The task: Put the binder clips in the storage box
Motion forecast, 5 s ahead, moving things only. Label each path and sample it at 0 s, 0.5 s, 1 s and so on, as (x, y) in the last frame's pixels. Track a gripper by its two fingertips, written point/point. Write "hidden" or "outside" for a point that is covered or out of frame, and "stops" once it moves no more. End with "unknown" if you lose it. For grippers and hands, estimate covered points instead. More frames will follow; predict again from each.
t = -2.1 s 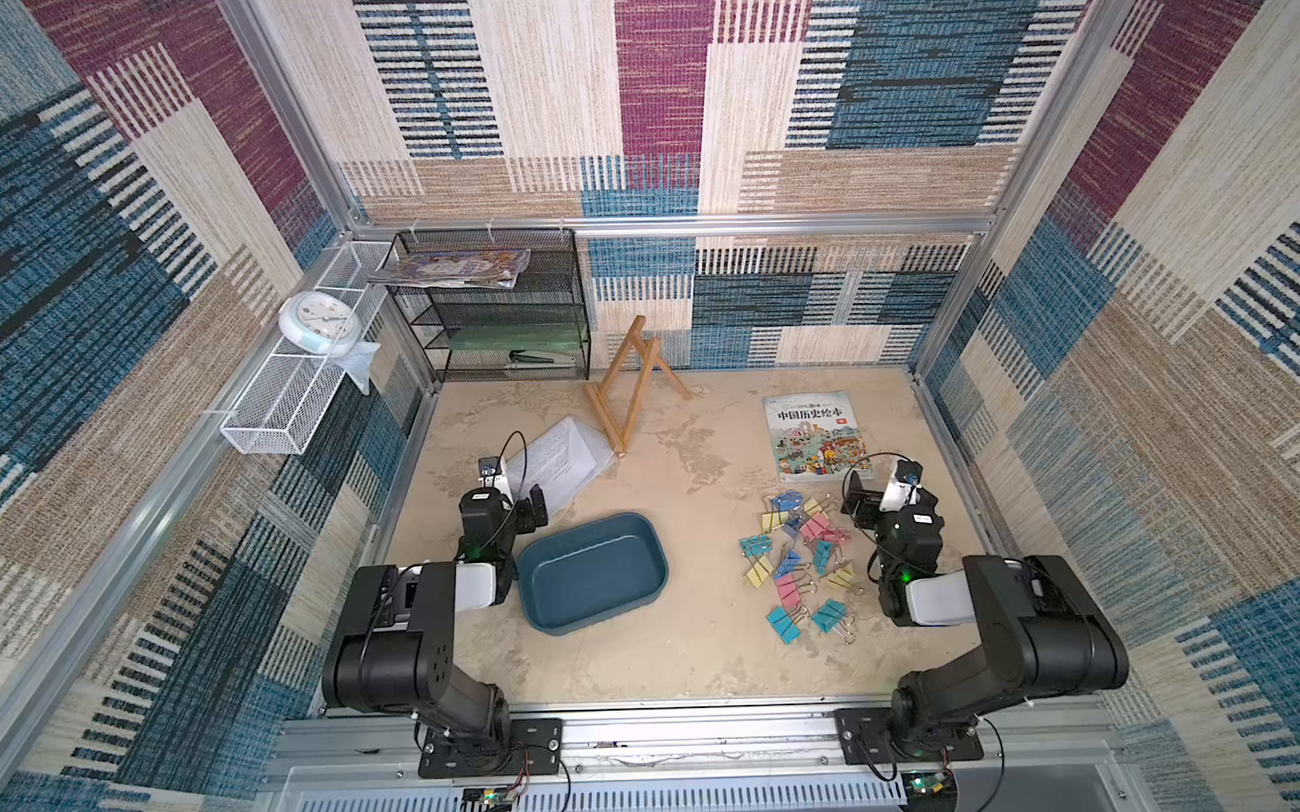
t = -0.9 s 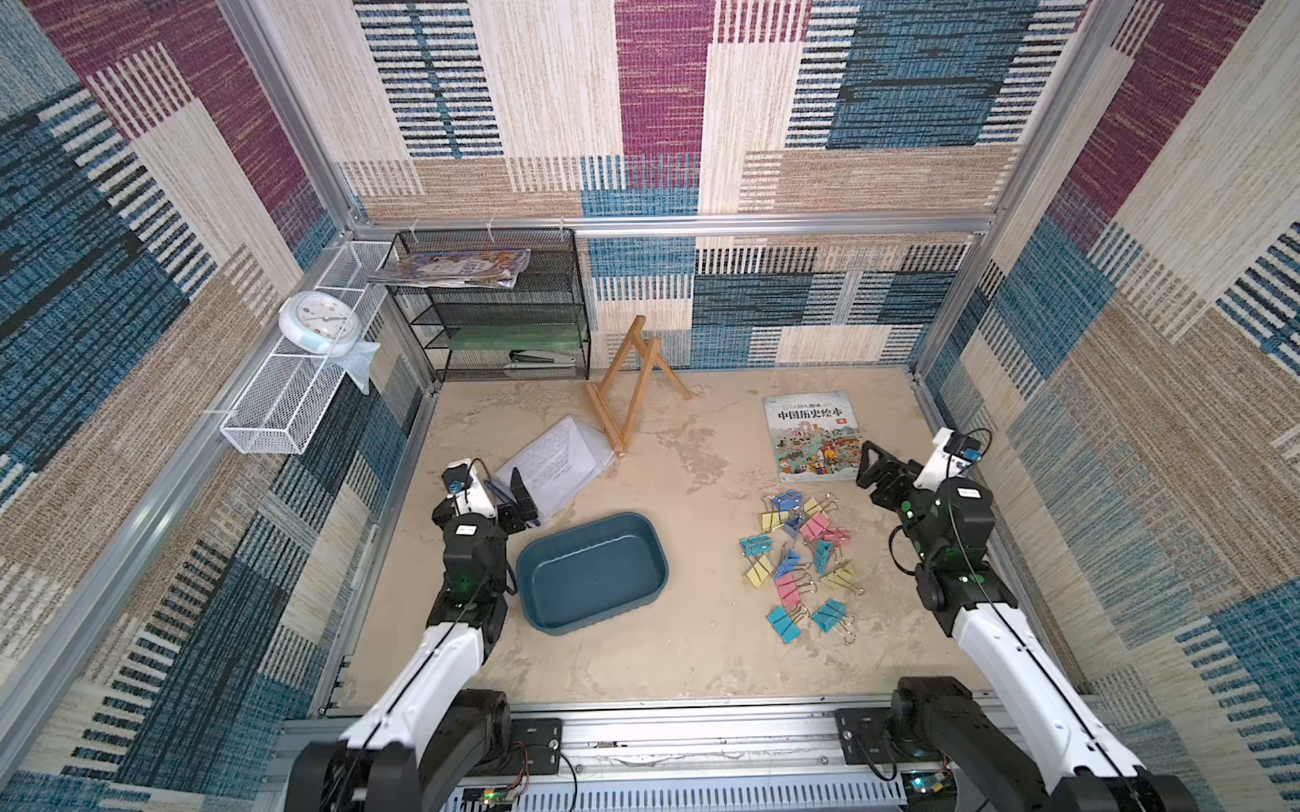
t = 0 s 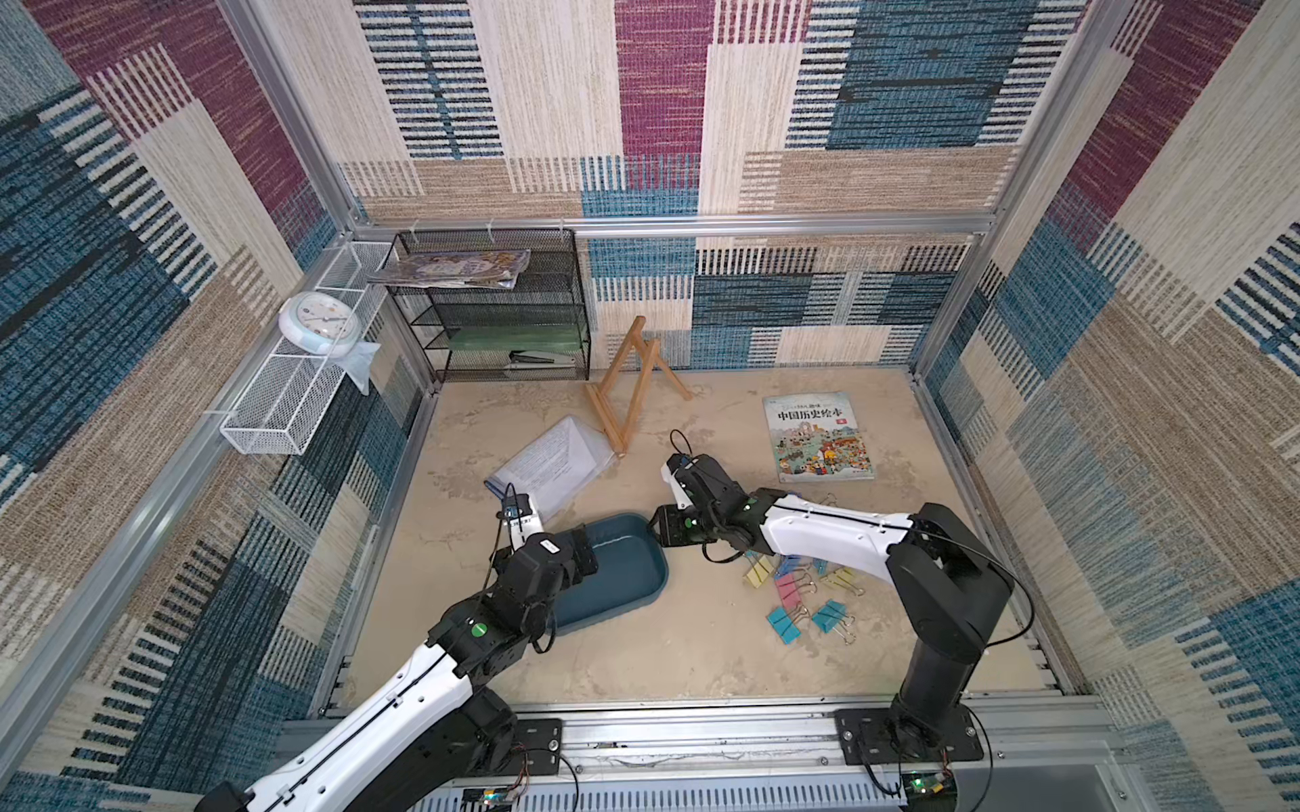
dark teal storage box: (591, 572) (609, 566) (635, 563) stops
yellow binder clip: (841, 579) (841, 579) hidden hidden hidden (841, 579) hidden hidden hidden hidden (831, 520)
robot's left gripper: (528, 541)/(584, 527) (518, 546)/(571, 528) (517, 548)/(569, 530) (525, 548)/(576, 531) (545, 549)/(595, 535) stops
robot's right gripper: (647, 529)/(664, 528) (666, 542)/(673, 540) (702, 548)/(709, 548) (732, 529)/(755, 532) (810, 546)/(841, 556) (825, 548)/(861, 566) (821, 559)/(851, 574) (822, 564)/(842, 573) (814, 577)/(838, 587) (822, 572)/(843, 581) (834, 549)/(850, 557)

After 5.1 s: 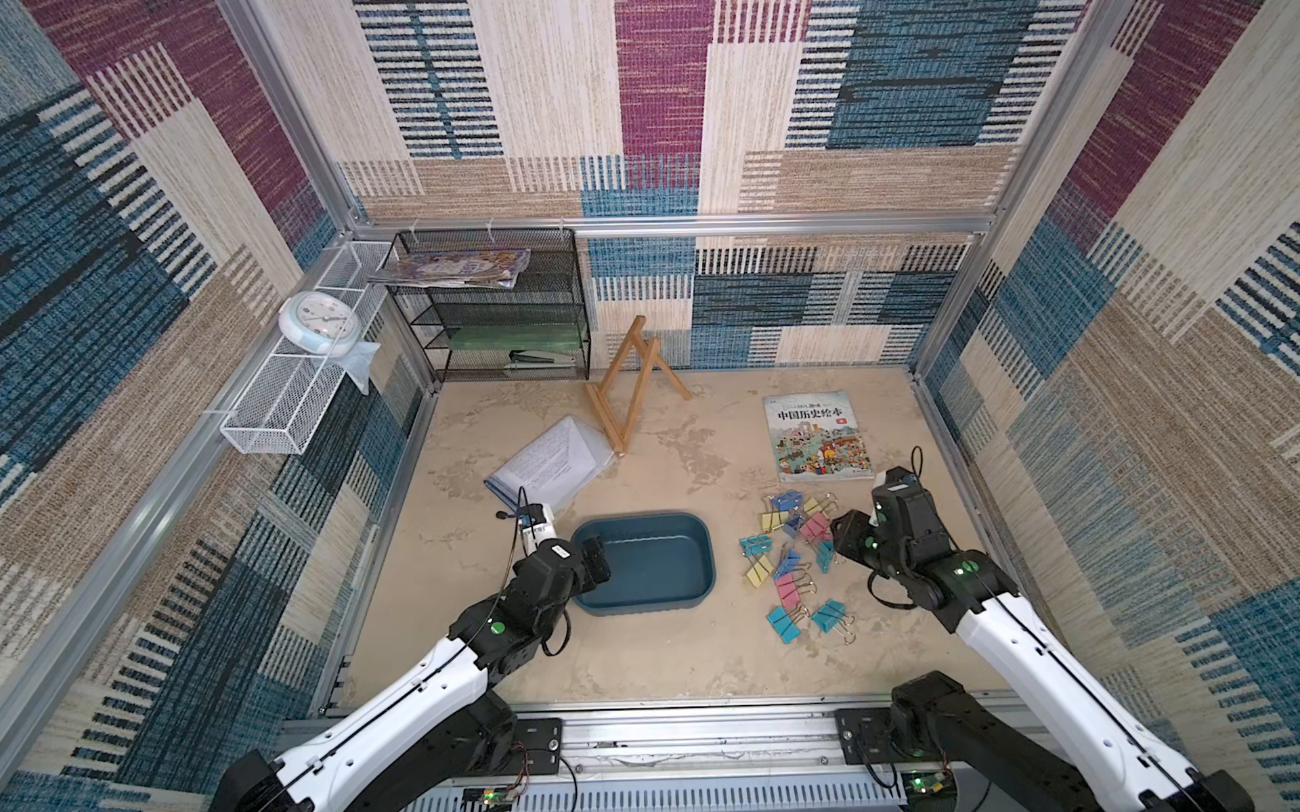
yellow binder clip: (831, 520) (717, 540) (607, 576) (606, 571) (609, 564) stops
teal binder clip: (784, 623) (784, 623) (784, 623) (784, 623) (784, 623) (784, 623) (783, 622) (788, 628) (745, 602) (685, 570) (658, 575)
robot's left gripper: (553, 553)/(600, 539) (539, 551)/(587, 536) (527, 559)/(576, 543) (530, 559)/(579, 543) (537, 559)/(585, 543) (548, 555)/(594, 539) (552, 558)/(597, 542) (553, 558)/(598, 542) (553, 557)/(598, 540) (543, 552)/(589, 535) (532, 556)/(579, 538)
robot's right gripper: (833, 525)/(849, 533) (658, 549)/(673, 551) (595, 567)/(610, 568) (590, 552)/(615, 553) (626, 520)/(666, 517) (756, 521)/(798, 528) (774, 599)/(811, 608) (784, 605)/(789, 606) (769, 566)/(771, 567) (663, 543)/(664, 544) (616, 544)/(618, 544)

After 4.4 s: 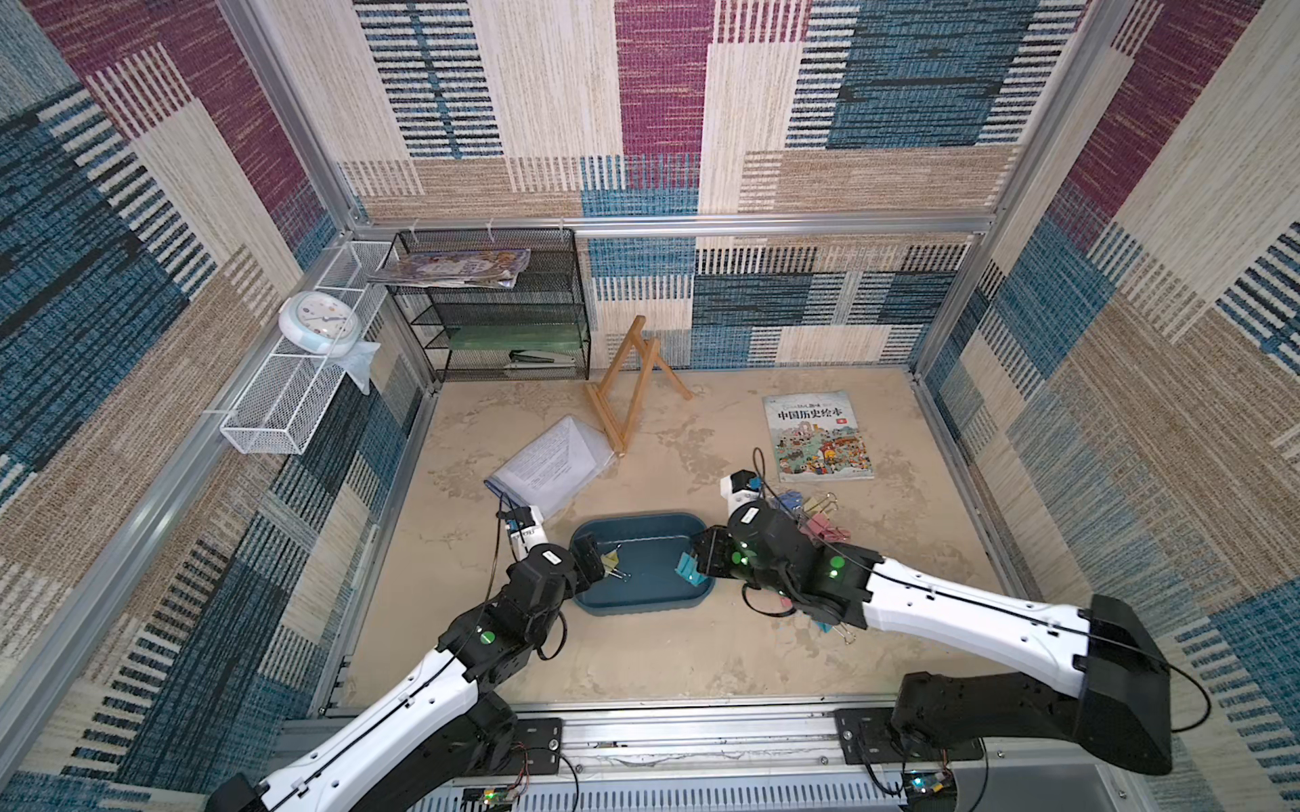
teal binder clip: (693, 568) (666, 574) (638, 579) (611, 585) stops
pink binder clip: (790, 593) hidden hidden hidden hidden (790, 593) (790, 591) (786, 572) (755, 542) (648, 553) (592, 565)
robot's right gripper: (692, 539)/(694, 539) (626, 546)/(628, 546) (609, 547)/(610, 547) (601, 544)/(624, 544) (700, 518)/(728, 519) (807, 551)/(833, 563) (792, 574)/(807, 581) (805, 570)/(807, 570) (782, 522)/(784, 523) (659, 535)/(660, 535) (597, 545)/(599, 545)

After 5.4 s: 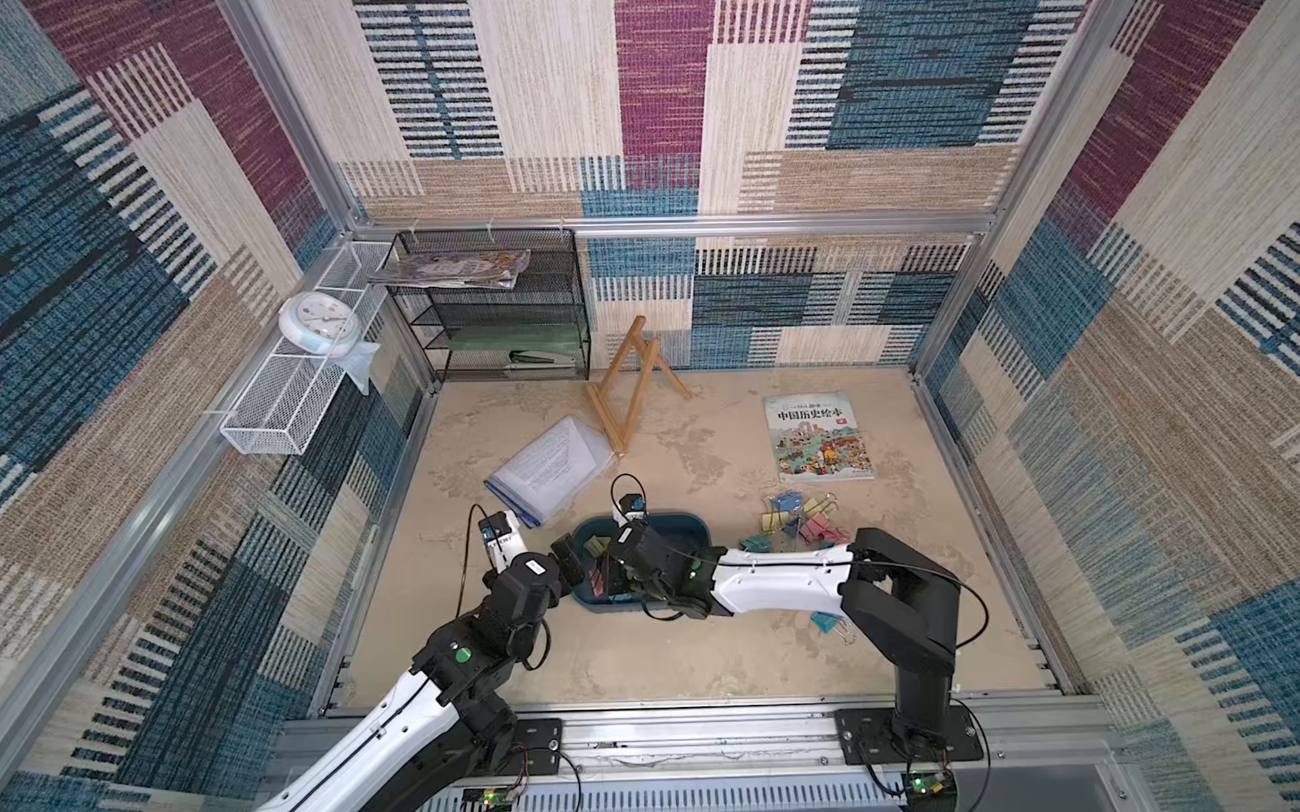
yellow binder clip: hidden hidden (760, 570) (760, 571) (757, 574) (743, 563) hidden hidden hidden (630, 554) (630, 554)
robot's left gripper: (523, 556)/(570, 537) (587, 523)/(623, 519) (765, 533)/(782, 543) (737, 542)/(754, 553) (754, 557)/(756, 558) (753, 560)/(755, 561) (648, 516)/(650, 518) (598, 534)/(600, 535) (598, 554)/(601, 555) (598, 531)/(622, 538) (586, 517)/(611, 513)
robot's right gripper: (597, 561)/(607, 560) (664, 510)/(699, 508) (784, 510)/(819, 518) (795, 520)/(830, 530) (795, 518)/(830, 529) (797, 515)/(832, 527) (794, 517)/(830, 530) (791, 517)/(826, 530) (789, 520)/(823, 534) (785, 515)/(820, 528) (780, 530)/(819, 544)

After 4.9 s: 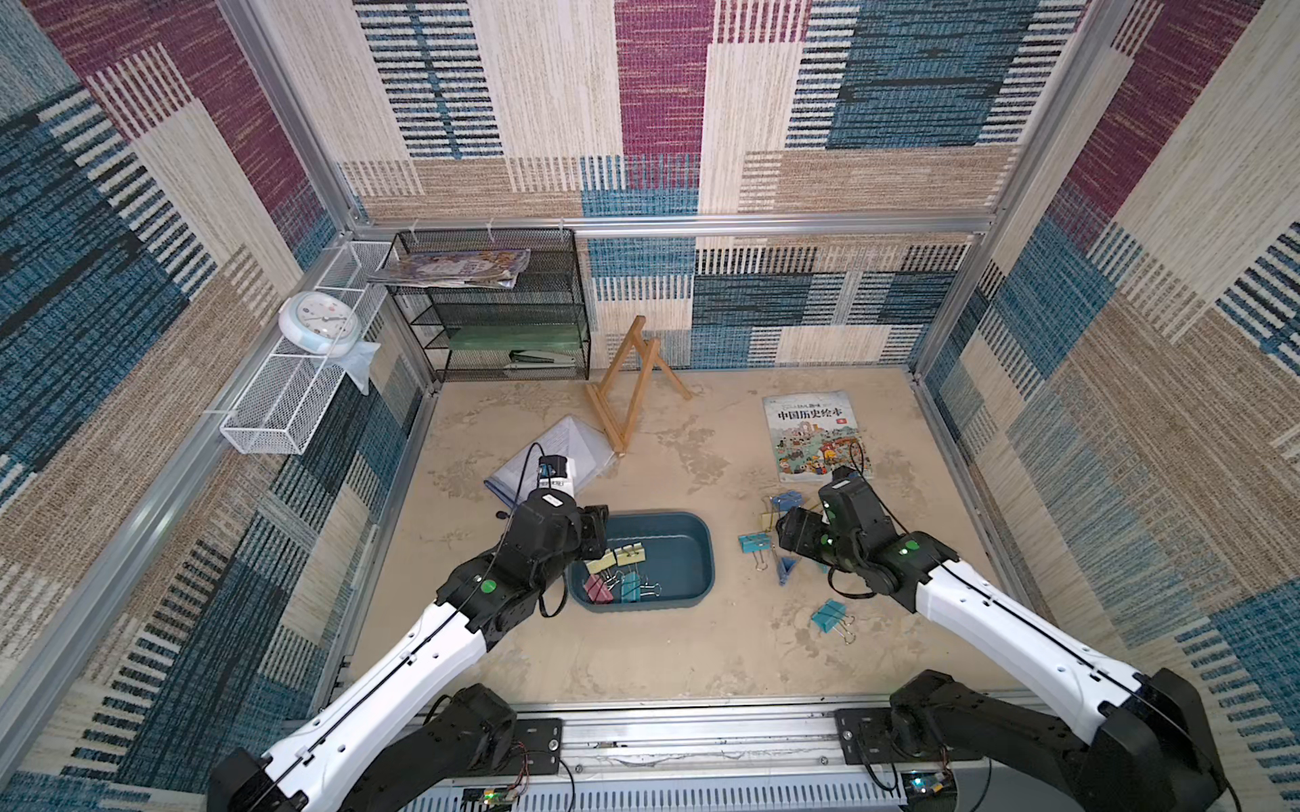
blue binder clip: (784, 568) (784, 568) hidden (776, 524) (709, 544) hidden hidden (615, 565) stops
robot's left gripper: (582, 512)/(609, 511) (577, 528)/(621, 514) (575, 529)/(620, 517) (574, 529)/(619, 518) (550, 526)/(598, 512) (520, 534)/(570, 514) (519, 536)/(569, 517) (521, 539)/(571, 520) (538, 536)/(587, 520) stops
robot's right gripper: (778, 524)/(817, 538) (778, 554)/(811, 566) (778, 566)/(794, 571) (789, 554)/(793, 555) (711, 561)/(715, 562) (617, 571)/(621, 572) (600, 572)/(610, 575) (621, 553)/(646, 561) (753, 504)/(781, 514) (755, 527)/(775, 553) (763, 542)/(768, 550)

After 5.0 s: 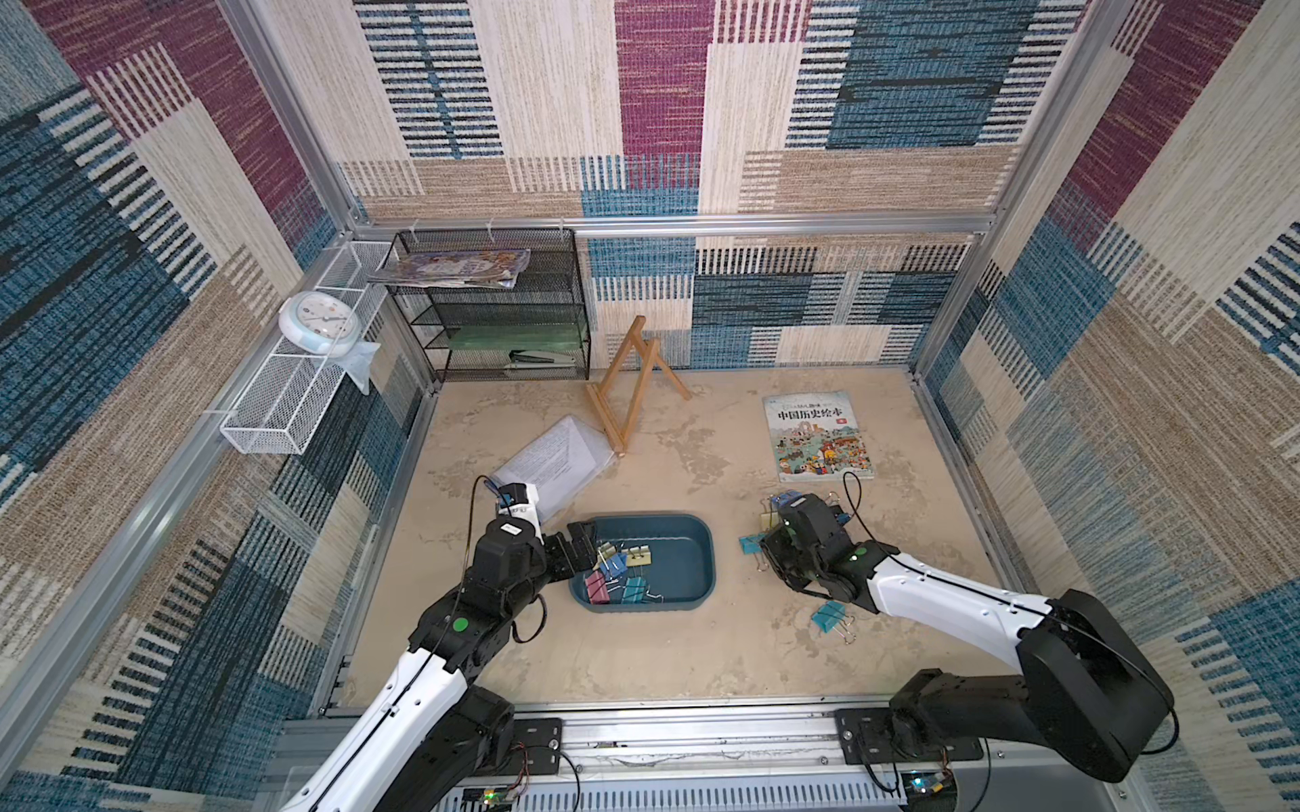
teal binder clip: (754, 544) (750, 531) (660, 528) (613, 538) (607, 540) (638, 581) stops
blue binder clip: (786, 501) (786, 501) hidden (786, 501) (786, 501) (786, 501) (786, 501) hidden hidden hidden (749, 503)
robot's right gripper: (763, 542)/(768, 550) (774, 527)/(775, 529) (687, 515)/(688, 515) (627, 536)/(628, 536) (620, 541)/(625, 541) (638, 534)/(657, 533) (765, 489)/(785, 494) (781, 528)/(802, 535) (785, 543)/(799, 546) (792, 536)/(794, 536) (765, 503)/(767, 503)

